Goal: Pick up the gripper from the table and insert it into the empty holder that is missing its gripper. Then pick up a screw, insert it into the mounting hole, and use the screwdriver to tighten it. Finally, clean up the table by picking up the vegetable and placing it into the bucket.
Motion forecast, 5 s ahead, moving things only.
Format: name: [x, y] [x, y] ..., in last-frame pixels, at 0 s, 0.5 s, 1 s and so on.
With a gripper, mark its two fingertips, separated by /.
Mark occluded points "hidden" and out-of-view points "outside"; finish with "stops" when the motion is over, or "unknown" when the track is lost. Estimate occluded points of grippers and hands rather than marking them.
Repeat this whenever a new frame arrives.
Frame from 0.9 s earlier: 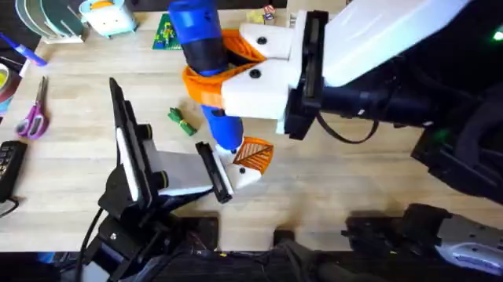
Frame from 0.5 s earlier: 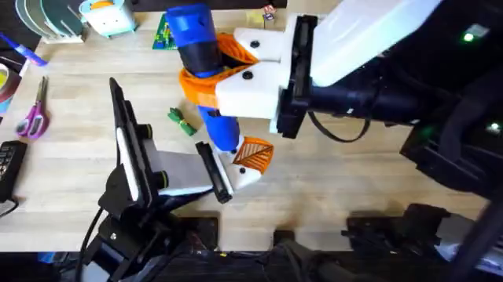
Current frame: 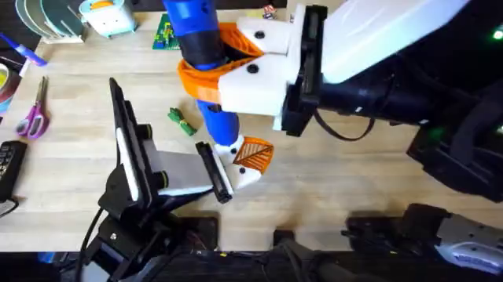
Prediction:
blue electric screwdriver: [204, 67] [207, 71] [209, 76] [212, 60] [260, 38] [328, 59] [348, 72] [338, 65] stops
left gripper: [273, 144]/[273, 146] [273, 144]/[273, 146] [273, 144]/[273, 146] [273, 144]/[273, 146] [273, 144]/[273, 146] [273, 144]/[273, 146] [273, 144]/[273, 146] [273, 143]/[273, 146] [263, 126]/[283, 163] [231, 99]/[267, 131] [185, 88]/[214, 105]
right gripper: [178, 67]/[193, 38] [181, 71]/[195, 43] [184, 77]/[198, 48] [185, 55]/[201, 26] [235, 29]/[251, 6] [314, 58]/[324, 43] [342, 77]/[347, 63] [336, 73]/[339, 58] [335, 75]/[337, 55] [334, 70]/[334, 57] [331, 68]/[331, 55]

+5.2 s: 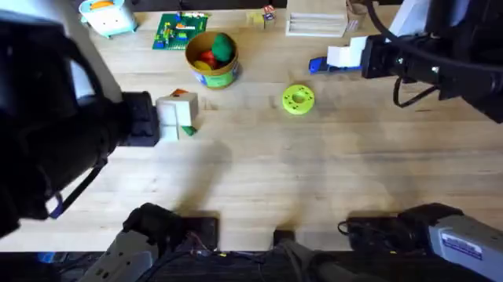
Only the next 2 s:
green toy vegetable bundle: [182, 121] [183, 122] [184, 122] [185, 123] [172, 71]
left gripper: [178, 89]/[196, 103] [178, 102]/[196, 109] [179, 115]/[195, 115] [180, 128]/[194, 121] [166, 75]/[181, 68]

